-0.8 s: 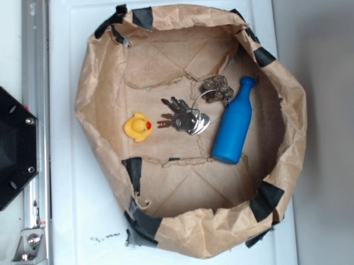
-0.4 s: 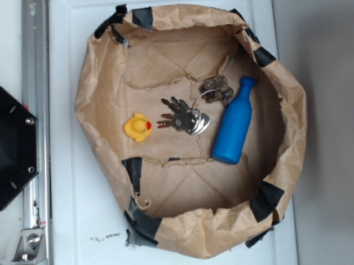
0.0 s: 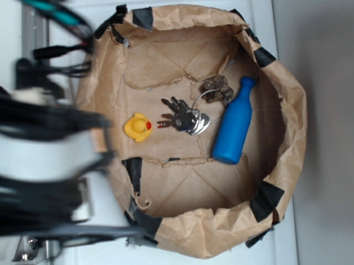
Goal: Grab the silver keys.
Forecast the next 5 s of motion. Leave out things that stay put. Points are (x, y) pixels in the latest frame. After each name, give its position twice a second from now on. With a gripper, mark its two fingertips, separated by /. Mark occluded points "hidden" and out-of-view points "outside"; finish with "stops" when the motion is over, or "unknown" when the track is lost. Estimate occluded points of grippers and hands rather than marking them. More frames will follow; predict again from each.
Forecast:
brown rock: (216, 89) (216, 89) hidden hidden hidden hidden hidden hidden hidden hidden (224, 94)
black robot gripper: (69, 163)/(69, 130) (92, 165)/(92, 132) (156, 116)/(182, 101) (185, 85)/(223, 81) (187, 91)/(222, 88) (189, 99)/(222, 97) (194, 97)/(227, 92) (196, 88)/(230, 80) (192, 86)/(225, 75) (193, 95)/(217, 85) (198, 105)/(208, 101)

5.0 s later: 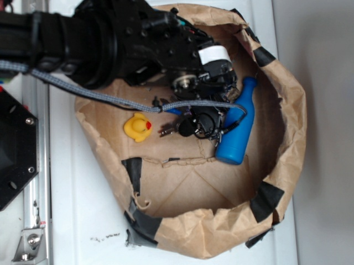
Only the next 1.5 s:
silver keys on ring: (188, 120) (179, 113) (171, 105) (165, 99)
black robot gripper: (198, 105)/(208, 101) (183, 93)/(193, 89) (169, 80)/(179, 76) (157, 71)/(167, 66)

